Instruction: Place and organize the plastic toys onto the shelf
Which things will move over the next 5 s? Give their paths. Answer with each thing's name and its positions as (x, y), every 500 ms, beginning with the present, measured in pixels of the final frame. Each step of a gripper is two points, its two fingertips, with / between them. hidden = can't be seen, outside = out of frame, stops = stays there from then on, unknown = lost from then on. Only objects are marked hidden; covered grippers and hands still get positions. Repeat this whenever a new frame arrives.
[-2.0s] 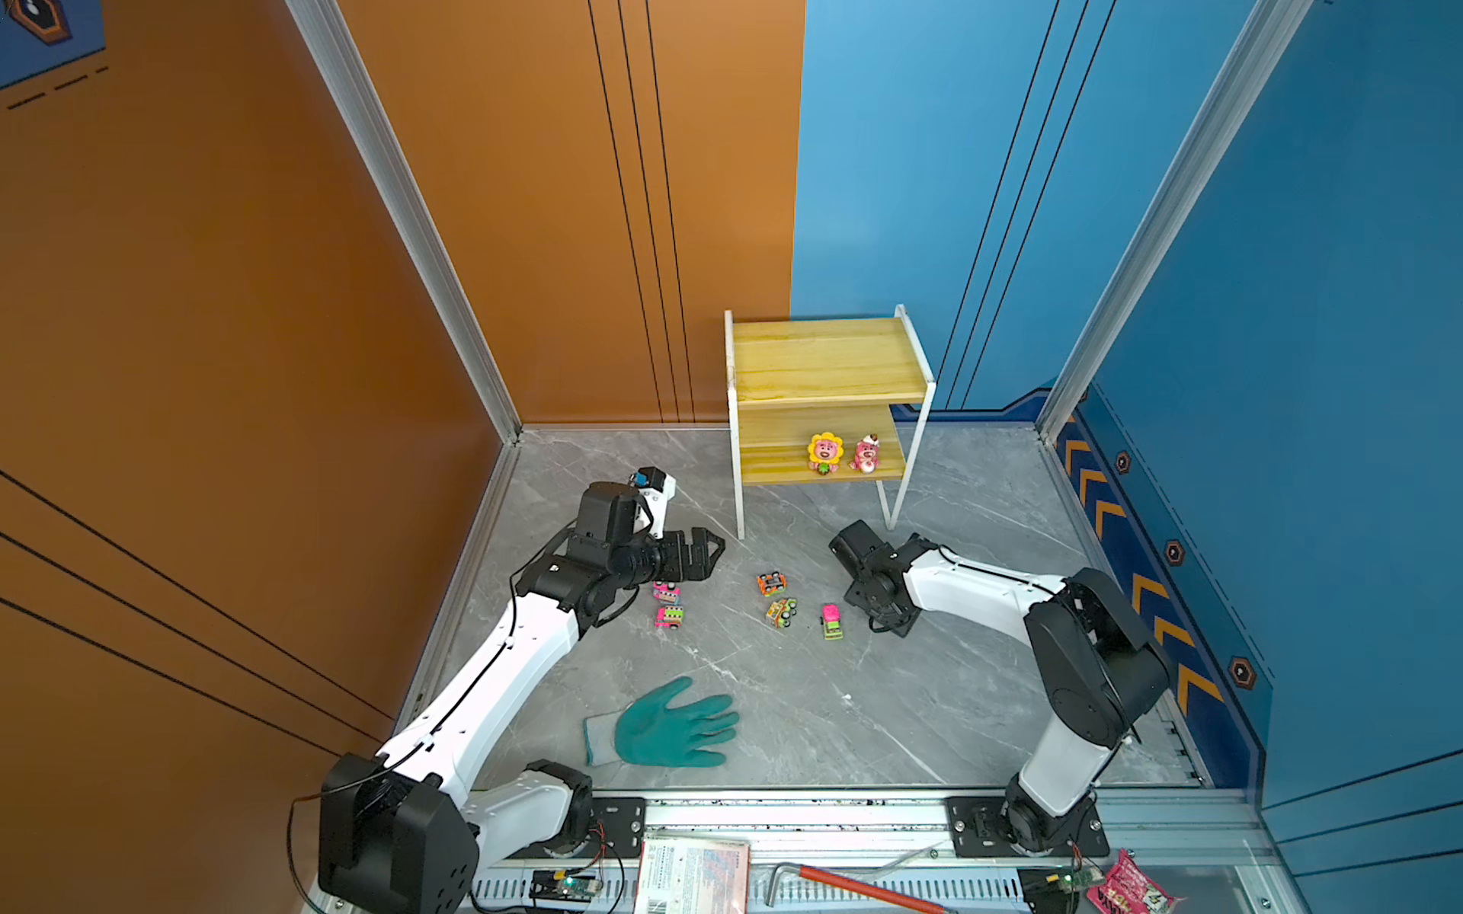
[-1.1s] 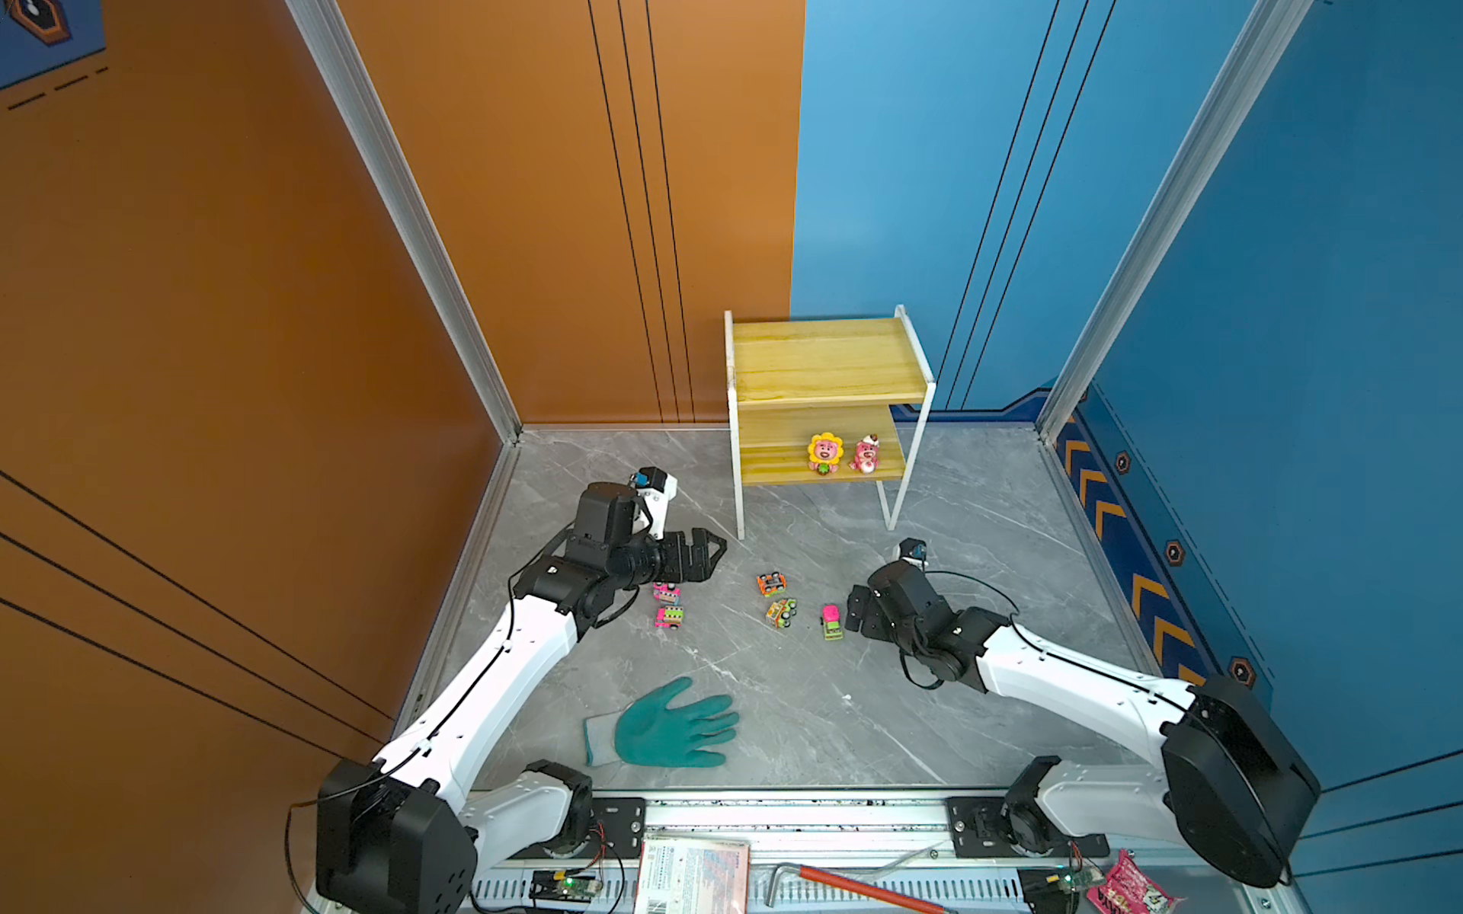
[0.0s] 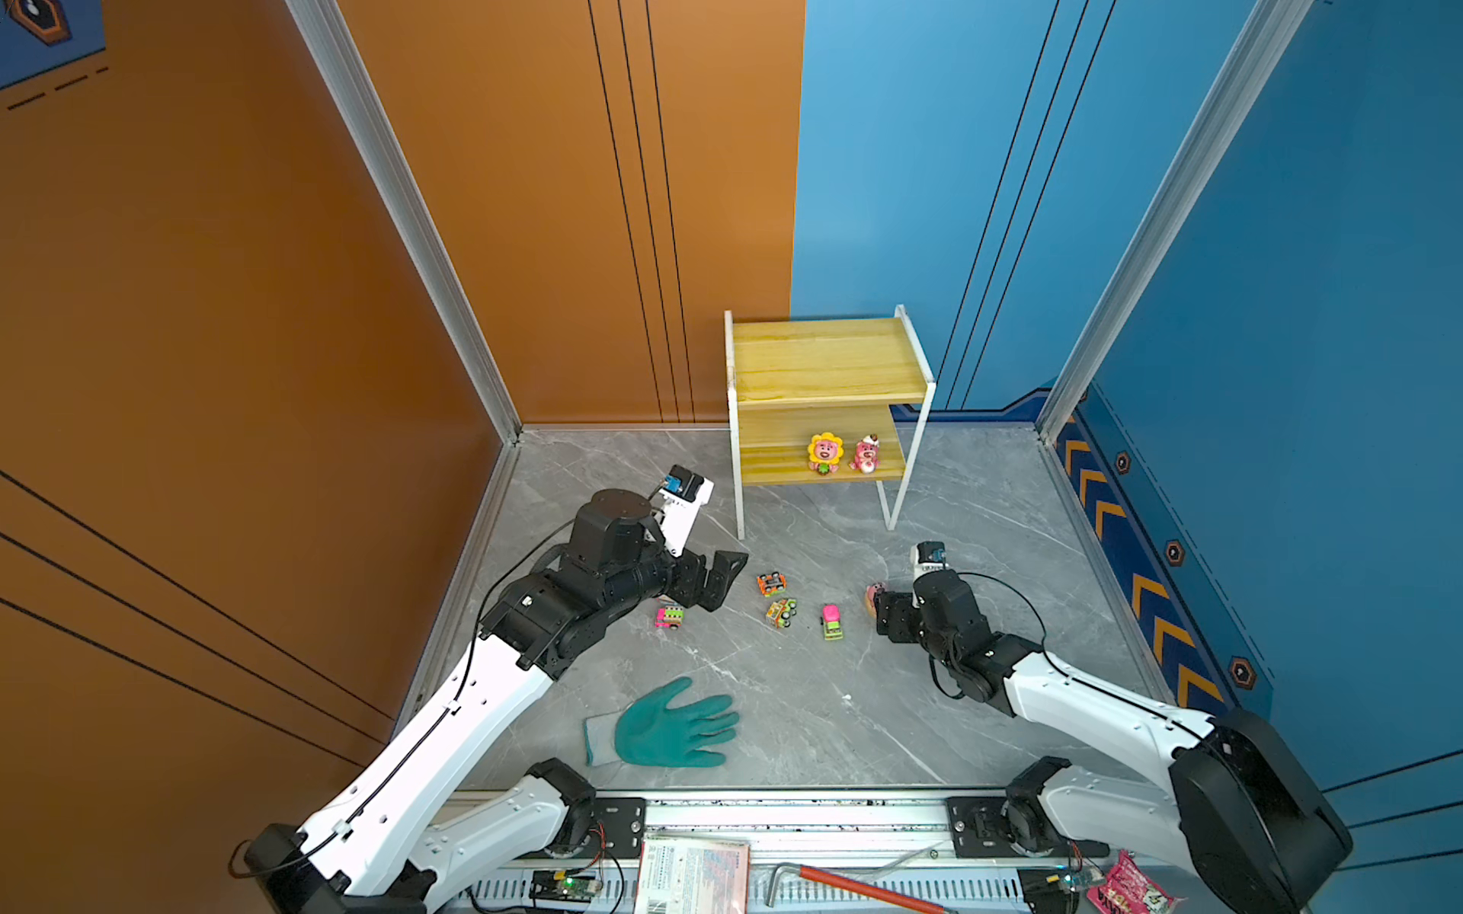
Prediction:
round pink toy figure: (878, 601) (873, 596) (868, 596) (865, 596) (864, 595) (862, 577) (828, 536) (796, 500) (775, 478) (762, 462) (762, 457)
robot's left gripper: (693, 528)/(746, 557) (669, 539)/(722, 565) (663, 534)/(718, 558) (663, 534)/(717, 557) (663, 534)/(717, 557) (647, 530)/(703, 547) (616, 522)/(672, 527) (619, 523)/(674, 527) (645, 523)/(697, 533) (663, 529)/(711, 545) (666, 531)/(715, 547)
robot's right gripper: (876, 598)/(917, 598) (862, 608)/(902, 607) (852, 606)/(885, 602) (851, 605)/(884, 599) (854, 605)/(880, 600) (854, 592)/(881, 585) (821, 544)/(849, 539) (786, 512)/(815, 509) (766, 486)/(795, 484) (750, 469)/(779, 468) (754, 464)/(782, 464)

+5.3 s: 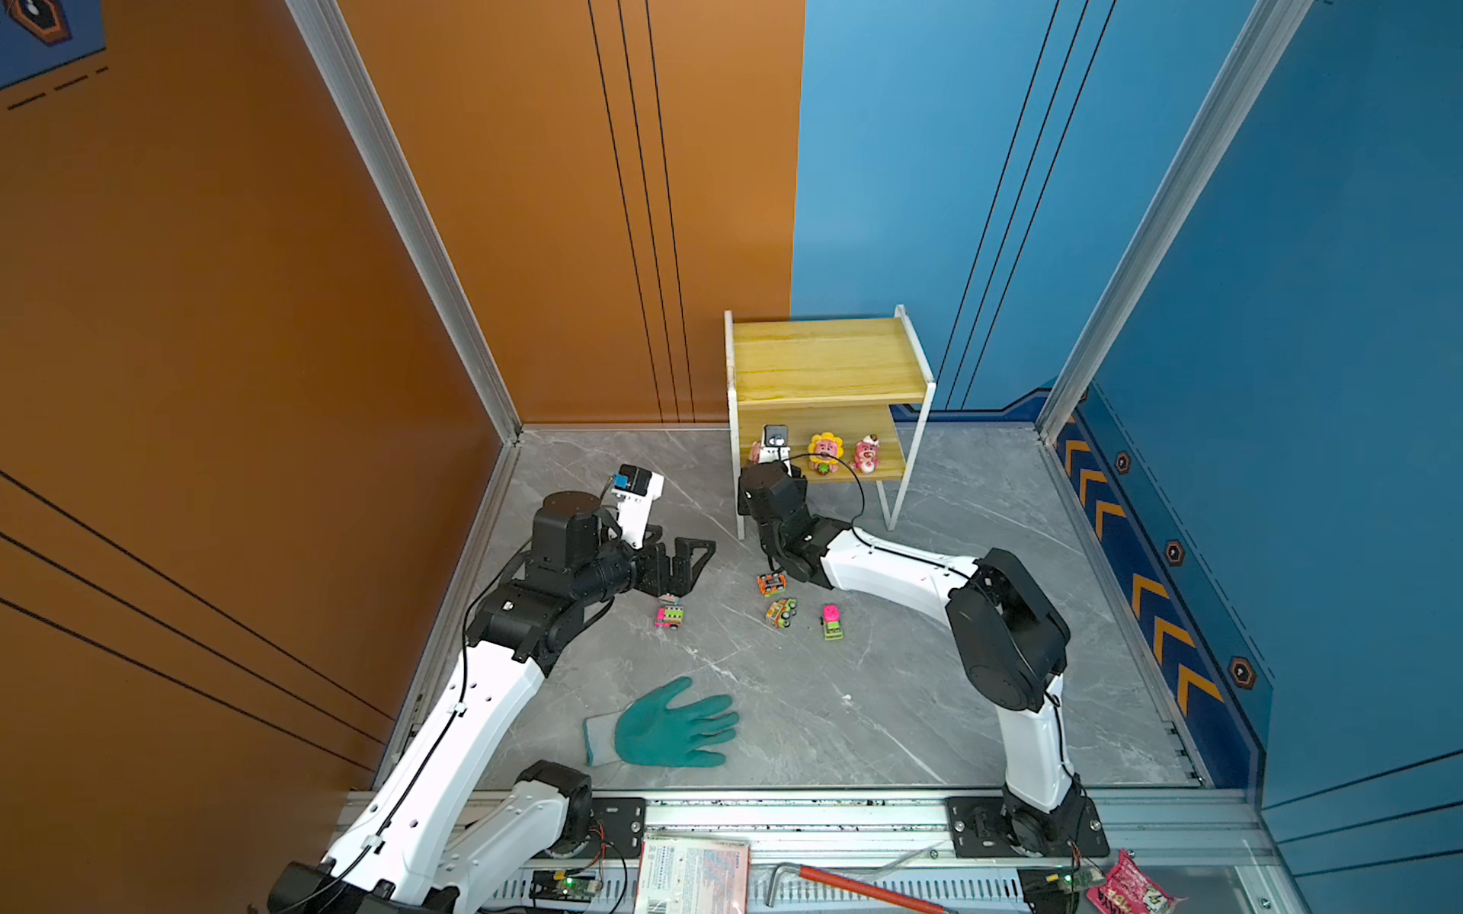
robot's left gripper: (666, 531)/(715, 547) (666, 531)/(715, 547) (666, 531)/(715, 547) (666, 531)/(715, 546) (662, 530)/(711, 544) (655, 531)/(705, 540) (648, 523)/(697, 517) (668, 447)/(689, 430) (711, 406)/(724, 394) (739, 421)/(751, 410) (691, 441)/(710, 424)
robot's right gripper: (751, 462)/(778, 462) (752, 449)/(780, 449) (753, 448)/(785, 448) (749, 449)/(798, 449) (766, 477)/(821, 475) (856, 551)/(913, 550) (910, 554)/(960, 561) (889, 553)/(932, 558) (881, 549)/(921, 552) (856, 541)/(888, 541) (772, 518)/(800, 506)

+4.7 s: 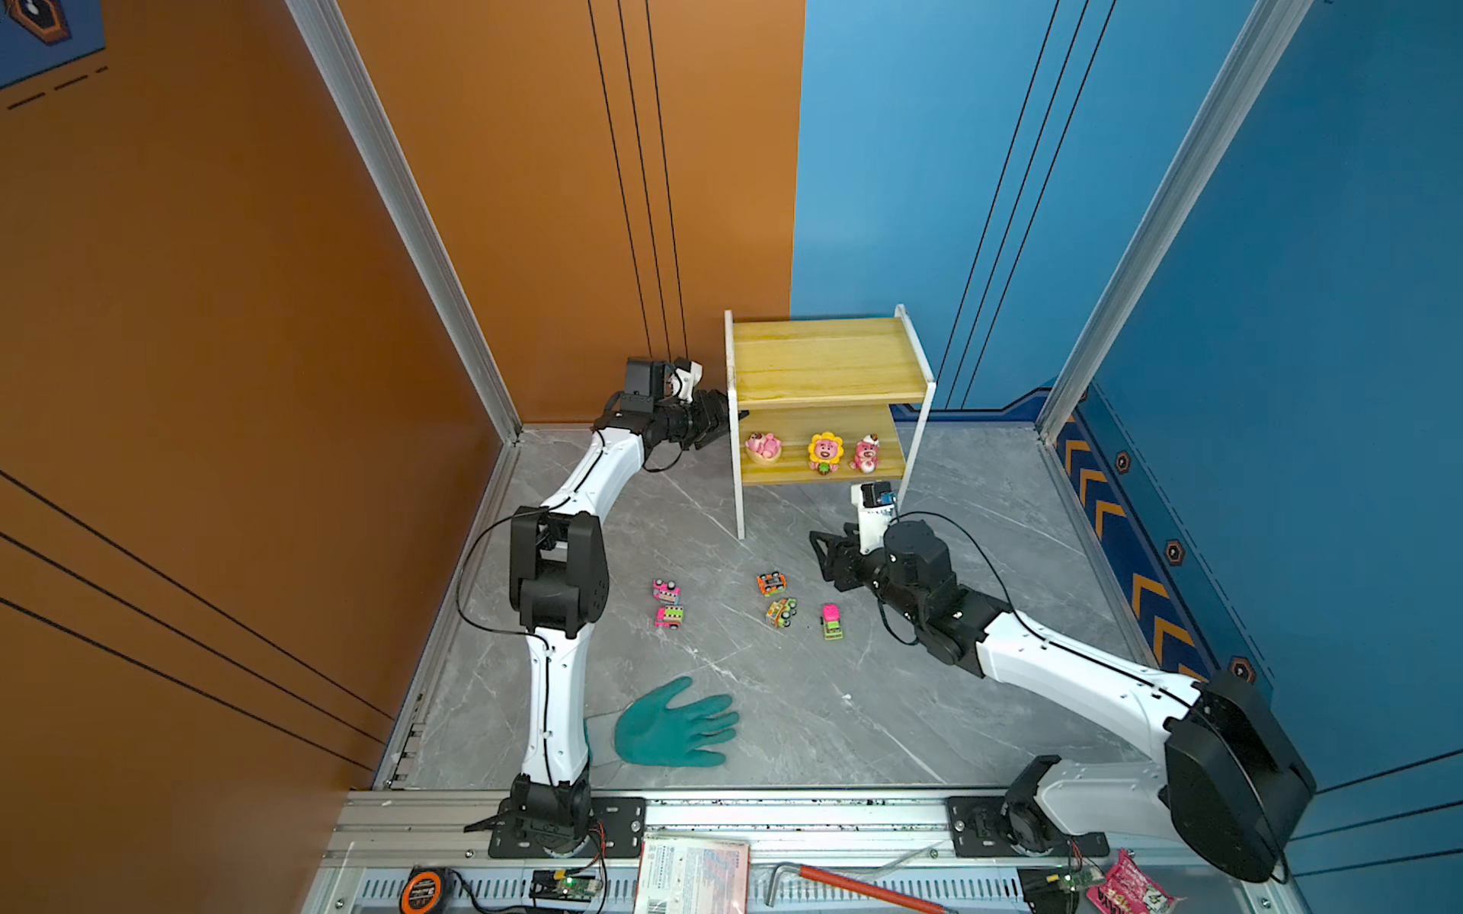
robot's left gripper: (730, 421)/(744, 408) (660, 453)/(670, 446) (662, 508)/(662, 508) (651, 505)/(651, 505) (649, 504)/(649, 504) (650, 503)/(650, 503) (651, 502)/(651, 502) (653, 501)/(653, 501) (653, 497)/(653, 497) (646, 497)/(646, 497) (654, 520)/(677, 514)
robot's right gripper: (810, 536)/(842, 528) (773, 500)/(788, 495) (772, 472)/(773, 472) (767, 461)/(768, 460) (767, 450)/(768, 450) (768, 448)/(770, 448) (772, 446)/(773, 446) (771, 452)/(772, 452) (753, 462)/(754, 461) (772, 478)/(773, 478) (835, 540)/(868, 536)

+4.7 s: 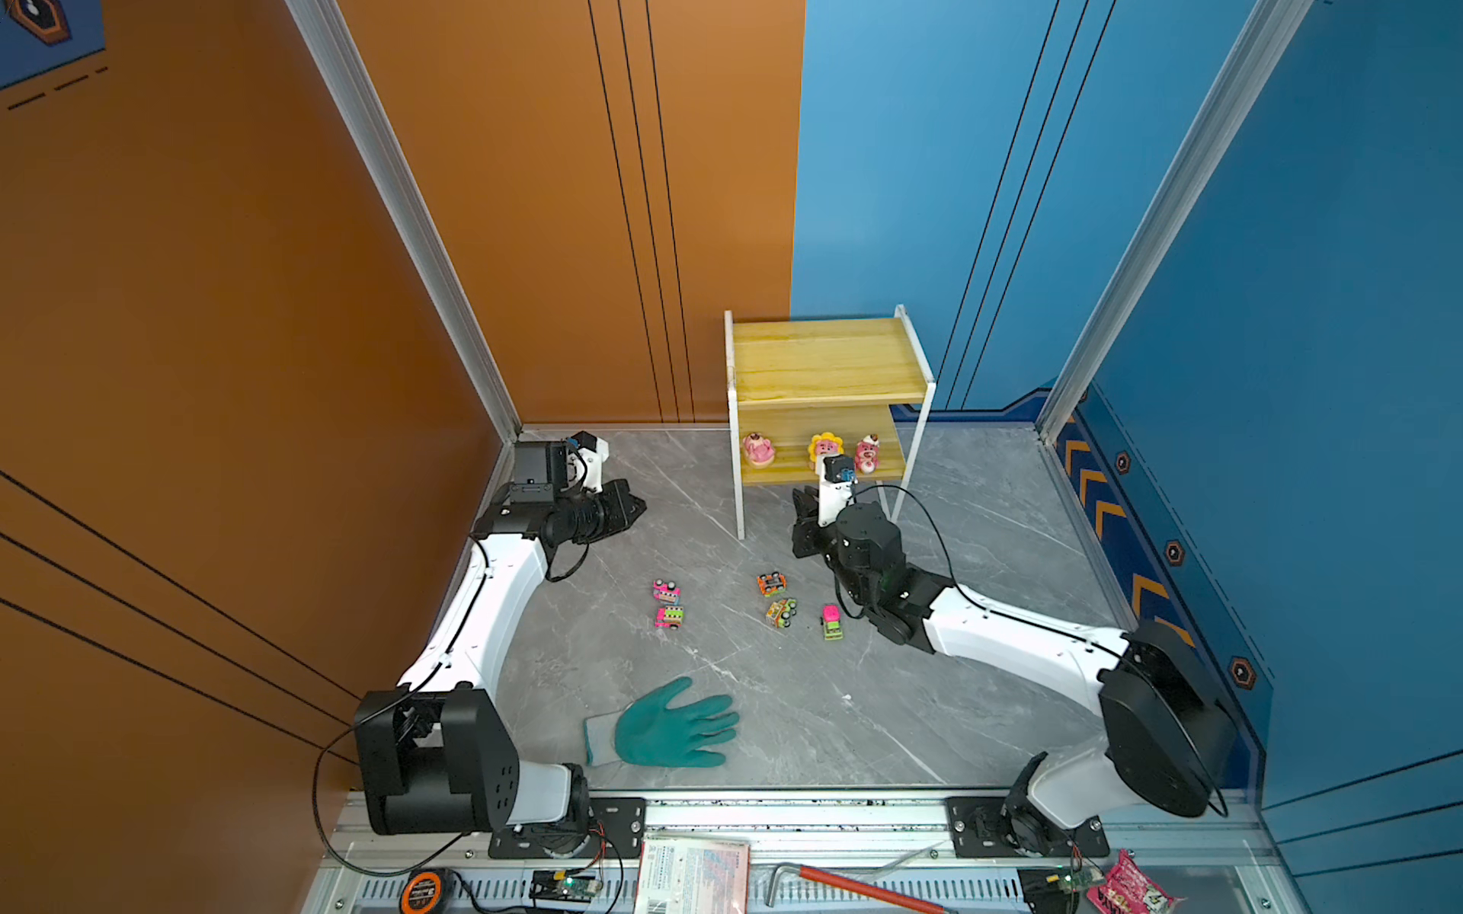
pink and green toy truck: (832, 619) (832, 619) (832, 619) (832, 619) hidden (839, 578) (868, 483) (888, 386) (893, 361) hidden hidden
robot's left gripper: (645, 503)/(645, 503) (672, 538)/(706, 536) (674, 542)/(718, 547) (673, 540)/(718, 547) (674, 537)/(718, 543) (677, 536)/(721, 542) (683, 518)/(728, 528) (729, 499)/(772, 525) (753, 530)/(788, 564) (741, 517)/(778, 548) (737, 509)/(774, 539)
robot's right gripper: (795, 493)/(806, 491) (838, 586)/(875, 581) (831, 629)/(869, 621) (823, 629)/(855, 621) (822, 622)/(839, 618) (828, 588)/(841, 586) (855, 498)/(870, 495) (887, 379)/(904, 377) (883, 364)/(899, 361) (889, 358)/(906, 356) (901, 358)/(918, 357)

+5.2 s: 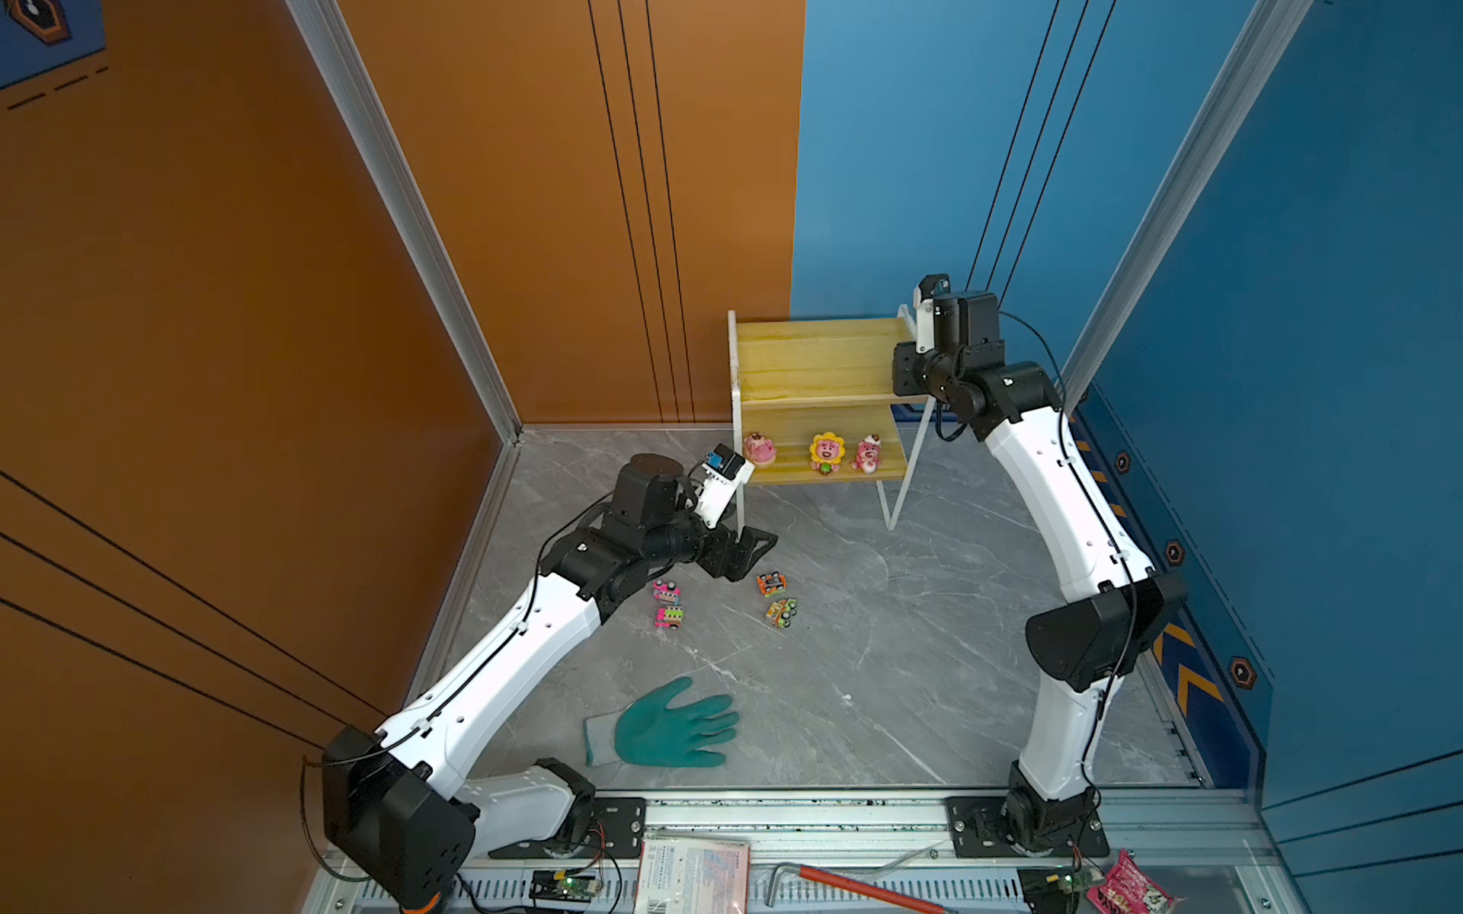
yellow-green toy car: (779, 612) (779, 612) (779, 612) (779, 612) (779, 612) (779, 611) (779, 607) (786, 610) (790, 597) (792, 584) (789, 572)
robot's left gripper: (737, 508)/(774, 538) (731, 505)/(769, 532) (656, 482)/(706, 487) (612, 508)/(663, 495) (626, 557)/(678, 544) (657, 578)/(710, 571) (676, 585)/(728, 577) (686, 587)/(736, 576) (726, 576)/(763, 558) (764, 554)/(784, 537) (775, 556)/(791, 542)
robot's right gripper: (898, 357)/(922, 355) (893, 337)/(938, 334) (875, 403)/(938, 389) (786, 602)/(827, 567) (778, 638)/(814, 605) (777, 632)/(816, 602) (772, 622)/(806, 595) (775, 622)/(796, 604) (776, 611)/(795, 592) (779, 597)/(799, 577) (776, 584)/(797, 564)

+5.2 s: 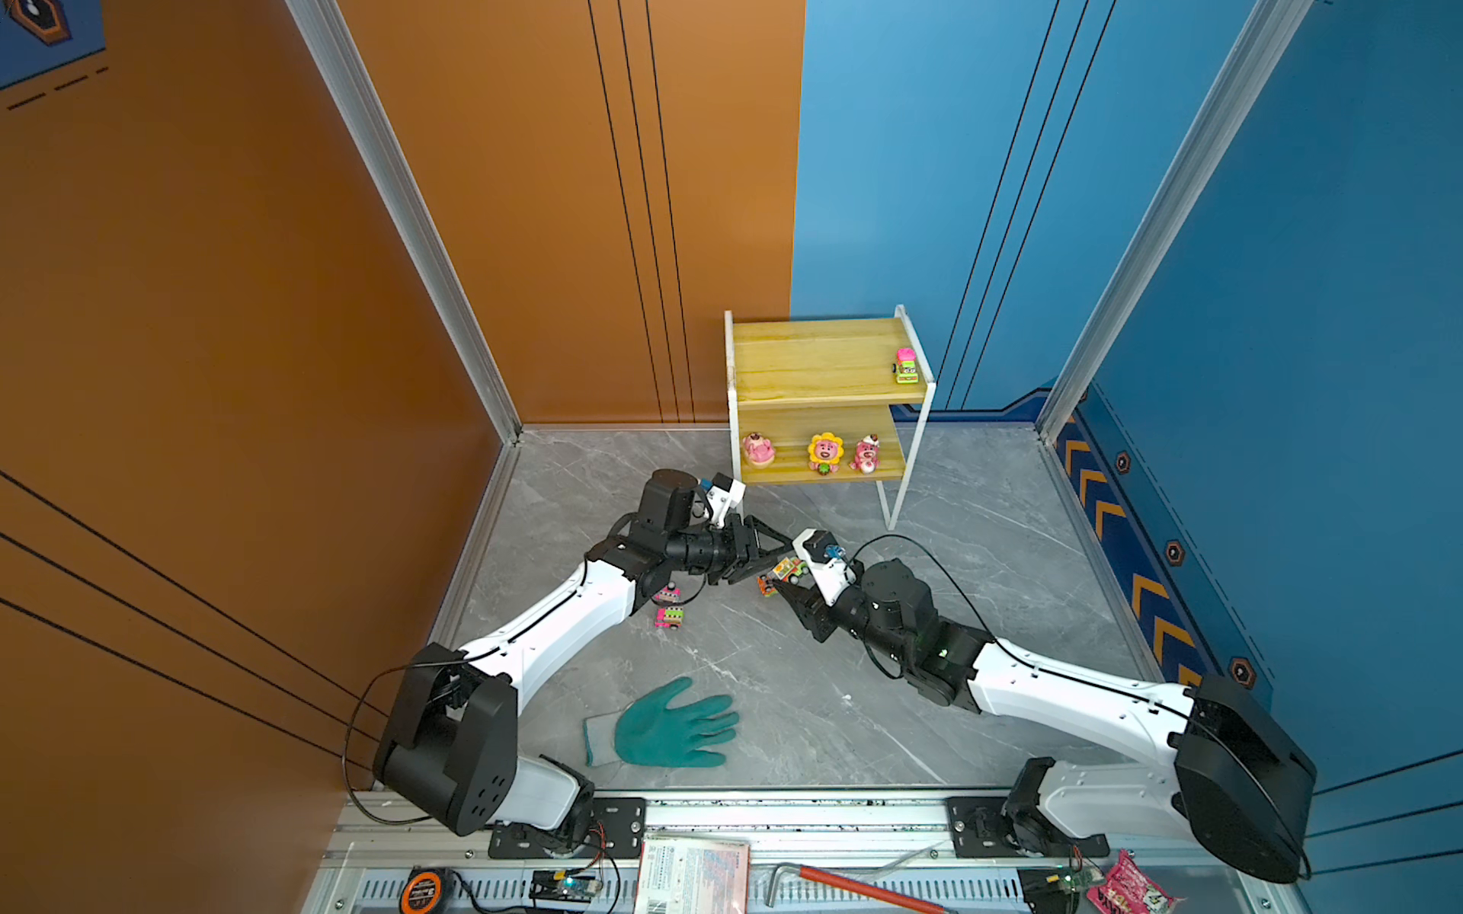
yellow-green toy car: (786, 567) (789, 562) (791, 565) (800, 601) hidden hidden (858, 659) (852, 644) (843, 633) (839, 623) (839, 617)
robot's left gripper: (778, 557)/(792, 545) (781, 557)/(791, 548) (781, 556)/(789, 552) (792, 588)/(804, 591) (834, 632)/(846, 641) (854, 640)/(865, 650) (839, 635)/(869, 660) (823, 634)/(856, 657) (806, 619)/(839, 638) (791, 606)/(825, 620) (802, 596)/(836, 608)
robot's right gripper: (775, 581)/(796, 561) (774, 571)/(795, 552) (770, 572)/(798, 548) (843, 586)/(886, 559) (894, 586)/(943, 579) (906, 601)/(954, 595) (913, 603)/(962, 598) (914, 606)/(963, 601) (914, 606)/(963, 601) (904, 611)/(951, 603) (885, 618)/(931, 606)

